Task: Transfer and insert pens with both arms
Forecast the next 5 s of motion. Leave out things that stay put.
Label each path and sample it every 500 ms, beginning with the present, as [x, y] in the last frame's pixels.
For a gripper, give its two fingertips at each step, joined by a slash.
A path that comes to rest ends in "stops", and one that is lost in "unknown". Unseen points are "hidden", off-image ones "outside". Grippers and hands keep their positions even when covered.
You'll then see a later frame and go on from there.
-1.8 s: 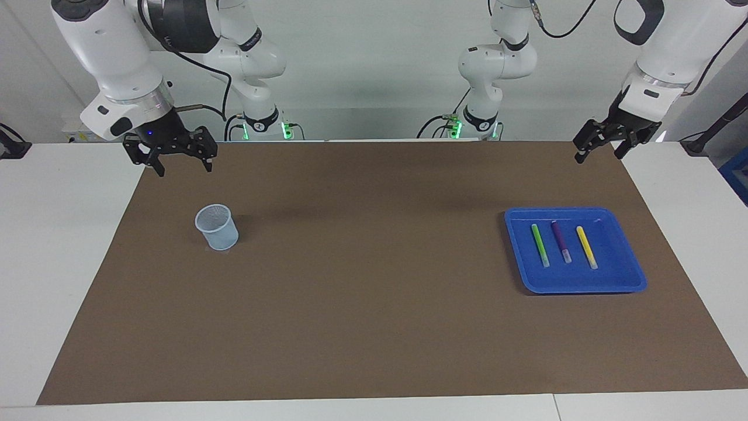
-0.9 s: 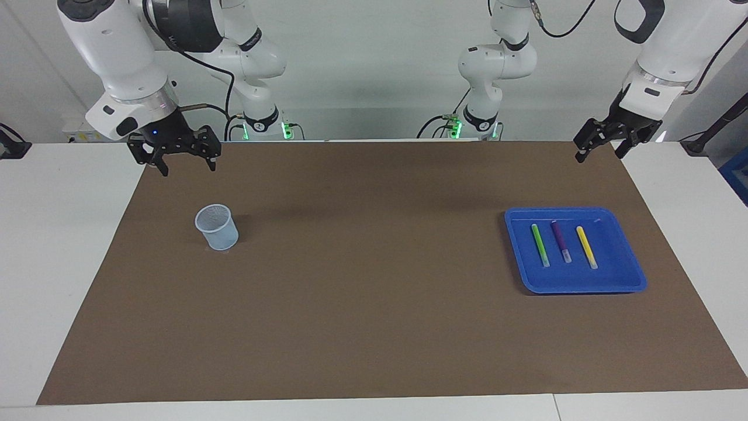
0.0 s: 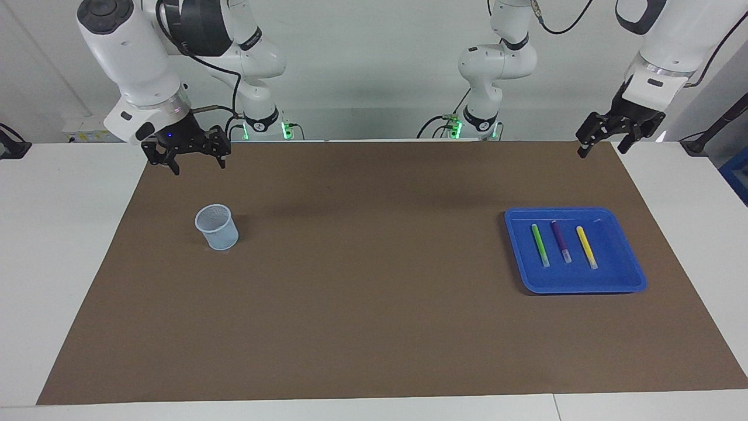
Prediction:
green pen: [540, 244] [540, 244] [540, 244] [540, 244] [540, 244] [540, 244] [540, 244] [540, 244] [540, 247] [542, 243] [528, 224]
robot's left gripper: [584, 154]/[622, 149] [585, 154]/[622, 149] [584, 154]/[622, 149] [571, 159]/[606, 156] [547, 189]/[577, 185] [534, 222]/[563, 218] [527, 243]/[553, 239] [528, 250]/[551, 246] [540, 255]/[545, 254] [542, 252]/[547, 251] [530, 229]/[533, 227]
robot's right gripper: [182, 171]/[224, 165] [213, 184]/[254, 174] [271, 188]/[307, 175] [299, 205]/[333, 195] [319, 210]/[352, 200] [337, 204]/[369, 191] [355, 197]/[387, 187] [382, 186]/[412, 178] [390, 181]/[419, 174] [395, 177]/[423, 171] [399, 175]/[427, 168]

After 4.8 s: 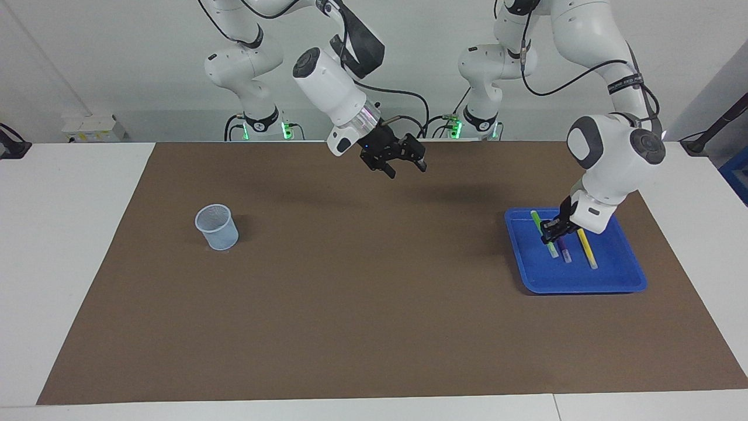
green pen: [545, 234] [505, 210] [472, 189] [463, 182] [457, 176] [451, 175] [451, 175] [441, 183] [385, 192] [281, 195] [221, 203]
robot's left gripper: [544, 240]/[549, 238] [507, 214]/[509, 211] [474, 196]/[475, 192] [467, 190]/[468, 186] [461, 185]/[462, 180] [455, 185]/[456, 180] [456, 184]/[456, 180] [456, 185]/[457, 180] [461, 191]/[461, 171] [496, 195]/[492, 169] [530, 190]/[527, 169]
robot's right gripper: [396, 176]/[424, 170] [406, 171]/[434, 164] [428, 161]/[455, 155] [434, 164]/[463, 154] [437, 168]/[461, 159] [442, 169]/[456, 164] [442, 172]/[452, 168] [443, 172]/[449, 170] [390, 196]/[396, 194] [262, 193]/[269, 190] [210, 202]/[217, 198]

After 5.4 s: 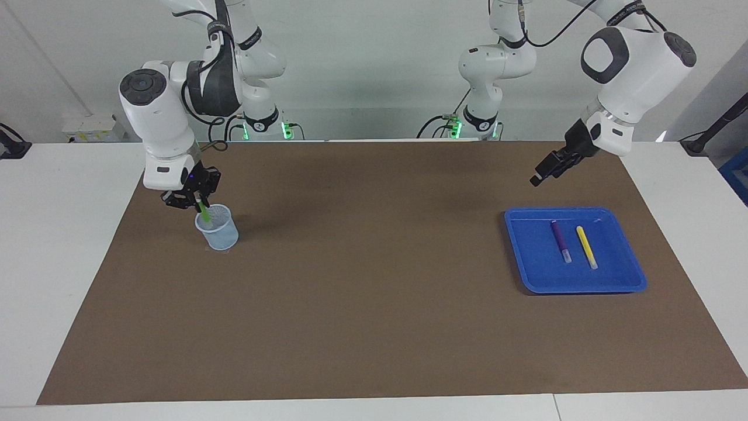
purple pen: [561, 241] [561, 241] [561, 241] [561, 241] [561, 241] [562, 241] [562, 240] [555, 229] [531, 205] [495, 185] [465, 169]
robot's left gripper: [537, 183]/[556, 176] [550, 190]/[578, 192] [554, 216]/[580, 220] [556, 236]/[582, 240] [559, 245]/[582, 247] [559, 249]/[576, 251] [564, 252]/[570, 253] [559, 242]/[565, 241] [527, 214]/[530, 211] [495, 193]/[495, 189] [471, 181]/[470, 176]
robot's right gripper: [199, 210]/[205, 207] [194, 212]/[211, 202] [197, 213]/[223, 197] [222, 205]/[248, 190] [283, 191]/[309, 177] [347, 167]/[374, 153] [376, 157]/[402, 146] [393, 150]/[420, 139] [405, 144]/[431, 134] [424, 142]/[453, 130] [427, 148]/[455, 136]

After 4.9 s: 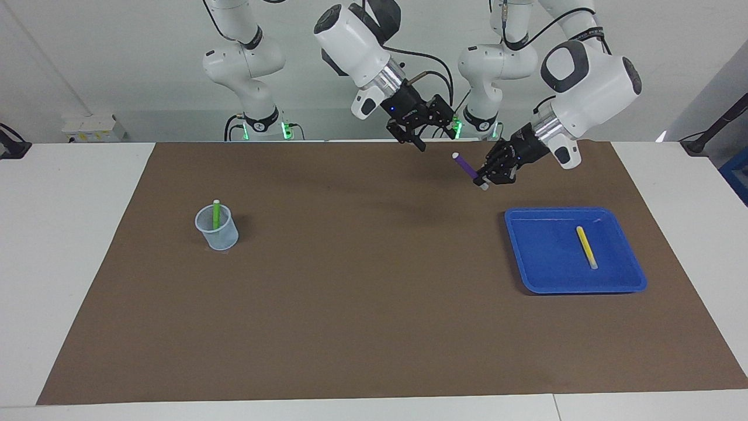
purple pen: [470, 171] [454, 163] [447, 161] [446, 160] [446, 160] [446, 160] [415, 170] [370, 185] [285, 187] [218, 205] [207, 219]
robot's left gripper: [477, 183]/[476, 178] [459, 174]/[458, 169] [452, 171]/[452, 167] [452, 171]/[452, 166] [452, 171]/[452, 166] [451, 171]/[451, 166] [452, 173]/[451, 163] [456, 174]/[454, 158] [476, 178]/[486, 171] [537, 182]/[552, 181] [570, 206]/[587, 205]
robot's right gripper: [426, 149]/[454, 137] [426, 153]/[452, 142] [426, 161]/[449, 152] [428, 159]/[451, 150] [430, 159]/[451, 151] [439, 156]/[445, 154] [432, 161]/[438, 159] [368, 182]/[374, 180] [281, 187]/[287, 185] [216, 200]/[221, 196] [199, 210]/[205, 206]

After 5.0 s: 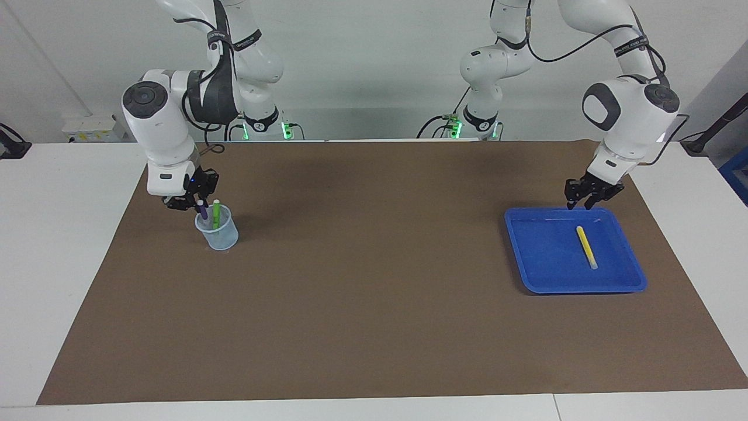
yellow pen: [587, 247] [587, 247] [587, 247] [587, 248] [586, 236] [543, 209] [491, 185] [455, 168] [444, 161] stops
robot's left gripper: [570, 205]/[586, 205] [581, 230]/[598, 230] [579, 251]/[596, 250] [586, 253]/[592, 252] [586, 242]/[592, 241] [546, 217]/[551, 215] [488, 189]/[490, 185] [454, 173]/[454, 168] [446, 167]/[446, 162] stops
robot's right gripper: [199, 210]/[205, 206] [205, 210]/[210, 207] [199, 214]/[217, 202] [219, 217]/[248, 195] [255, 207]/[285, 189] [276, 200]/[306, 186] [323, 176]/[354, 167] [365, 153]/[397, 145] [403, 134]/[436, 119] [408, 154]/[439, 141] [417, 154]/[442, 143]

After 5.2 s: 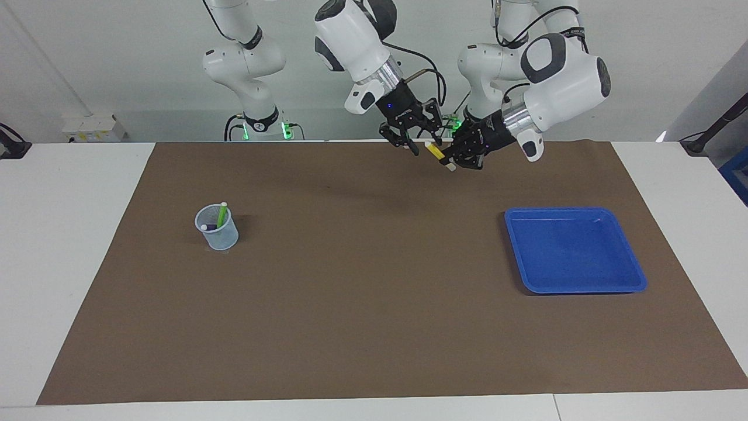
yellow pen: [439, 156] [439, 156] [438, 153] [432, 155] [399, 163] [331, 169] [247, 181] [208, 202] [212, 215] [216, 227] [217, 233]
robot's left gripper: [442, 163]/[442, 157] [442, 161]/[441, 155] [441, 161]/[440, 155] [441, 161]/[439, 150] [455, 169]/[454, 141] [501, 180]/[507, 157] [548, 181]/[555, 160] [561, 180]/[570, 160] [582, 171]/[606, 156] [591, 145]/[631, 143] [591, 155]/[631, 150]
robot's right gripper: [419, 153]/[440, 144] [422, 152]/[440, 144] [429, 152]/[436, 149] [427, 154]/[434, 152] [398, 167]/[404, 164] [324, 172]/[330, 169] [241, 181]/[247, 177] [208, 202]/[213, 197] [212, 207]/[217, 203] [202, 214]/[222, 198] [209, 200]/[241, 180]

